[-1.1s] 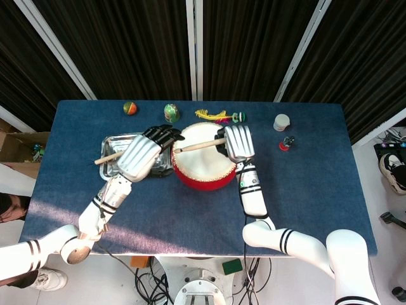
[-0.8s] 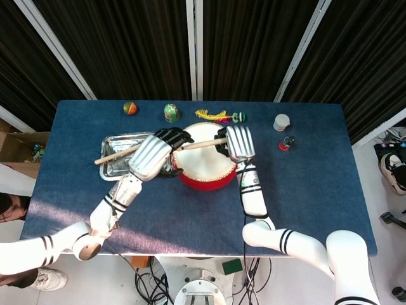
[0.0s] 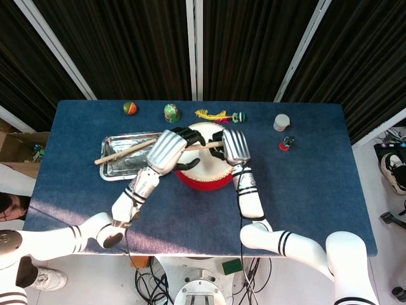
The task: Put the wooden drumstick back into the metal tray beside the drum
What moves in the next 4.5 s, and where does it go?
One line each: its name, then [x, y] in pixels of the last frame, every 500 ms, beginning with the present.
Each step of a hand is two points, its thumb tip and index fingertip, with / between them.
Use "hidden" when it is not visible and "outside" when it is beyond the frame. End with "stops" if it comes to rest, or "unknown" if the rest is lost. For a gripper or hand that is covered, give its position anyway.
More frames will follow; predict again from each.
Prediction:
wooden drumstick: [208, 146] [207, 146] [206, 146] [206, 147] [203, 146] [196, 144] [148, 140] [116, 147] [116, 155] [119, 163]
left robot hand: [200, 159]/[206, 146] [204, 152]/[206, 147] [203, 151]/[204, 147] [202, 152]/[202, 148] [196, 151]/[196, 146] [183, 150]/[182, 146] [134, 148]/[134, 142] [104, 155]/[103, 149] [105, 161]/[104, 156] [100, 165]/[102, 146]
right robot hand: [210, 149]/[211, 140] [209, 149]/[211, 141] [211, 149]/[212, 141] [211, 151]/[216, 142] [212, 154]/[219, 111] [229, 156]/[235, 109] [280, 162]/[302, 114] [315, 174]/[349, 128] [324, 179]/[361, 134] [329, 182]/[367, 137]

